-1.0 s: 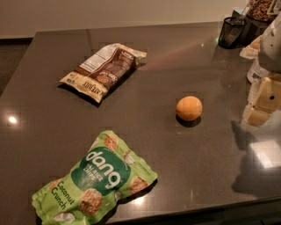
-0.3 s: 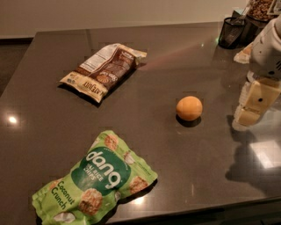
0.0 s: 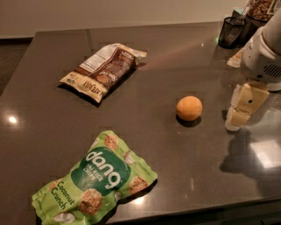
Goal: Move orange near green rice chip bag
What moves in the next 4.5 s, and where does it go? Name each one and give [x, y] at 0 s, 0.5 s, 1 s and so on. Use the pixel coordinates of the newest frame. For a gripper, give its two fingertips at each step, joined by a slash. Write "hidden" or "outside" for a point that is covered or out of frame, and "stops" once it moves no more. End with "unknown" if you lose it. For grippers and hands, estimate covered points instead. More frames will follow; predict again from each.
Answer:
orange: [189, 109] [189, 109] [189, 109] [189, 109] [189, 109] [179, 114] [169, 119] [158, 125] [144, 134] [139, 137]
robot gripper: [230, 127]/[229, 64] [214, 129]/[214, 71] [199, 131]/[198, 76] [192, 131]/[191, 84] [187, 123]/[186, 96] [179, 128]/[176, 101] [171, 132]/[165, 105] [161, 138]/[153, 111] [148, 147]/[137, 119] [142, 149]/[132, 122]

